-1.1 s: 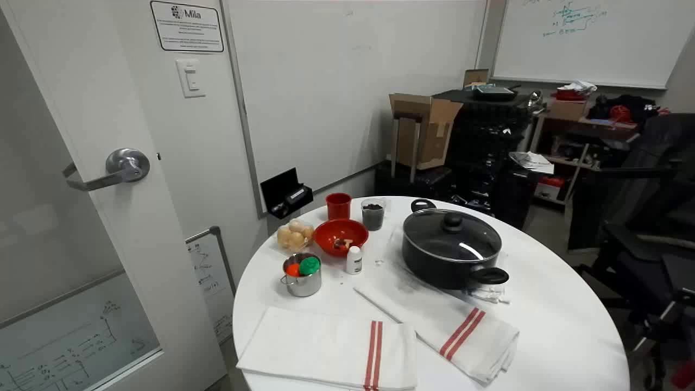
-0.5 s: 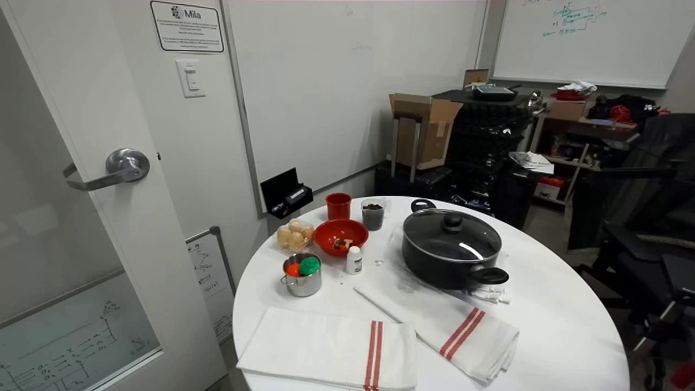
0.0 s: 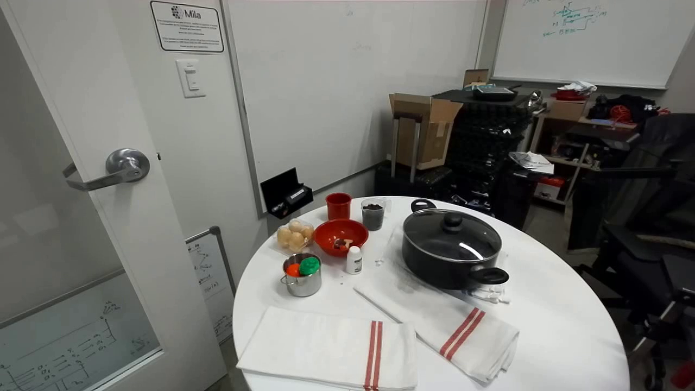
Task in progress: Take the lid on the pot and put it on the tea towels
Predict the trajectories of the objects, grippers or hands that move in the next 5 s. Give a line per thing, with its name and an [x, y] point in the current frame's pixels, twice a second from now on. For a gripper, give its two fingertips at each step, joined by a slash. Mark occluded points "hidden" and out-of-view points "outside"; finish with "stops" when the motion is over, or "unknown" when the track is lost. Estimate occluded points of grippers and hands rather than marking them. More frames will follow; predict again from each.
gripper: outside [681, 108]/outside [594, 141]/[591, 151] [533, 170]/[513, 181] [501, 196]/[475, 207] [491, 204]/[462, 214] [479, 216]/[450, 224] [472, 219]/[442, 226] [465, 219]/[443, 224] stops

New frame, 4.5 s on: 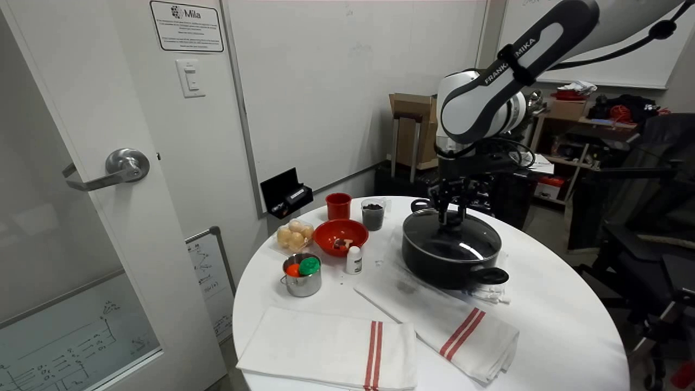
glass lid with black knob: [452, 234] [452, 225] [451, 217] [436, 214] [413, 226] [392, 250] [382, 278] [383, 304] [384, 324] stops
gripper: [461, 221]/[445, 224] [462, 216]/[447, 219] [461, 200]/[445, 203] [445, 192]/[430, 198] [421, 197]/[407, 207] [390, 220]/[376, 233] [387, 254]/[374, 267] [387, 279]/[375, 292] [392, 300]/[379, 312] [394, 297]/[375, 315] [403, 281]/[381, 307]

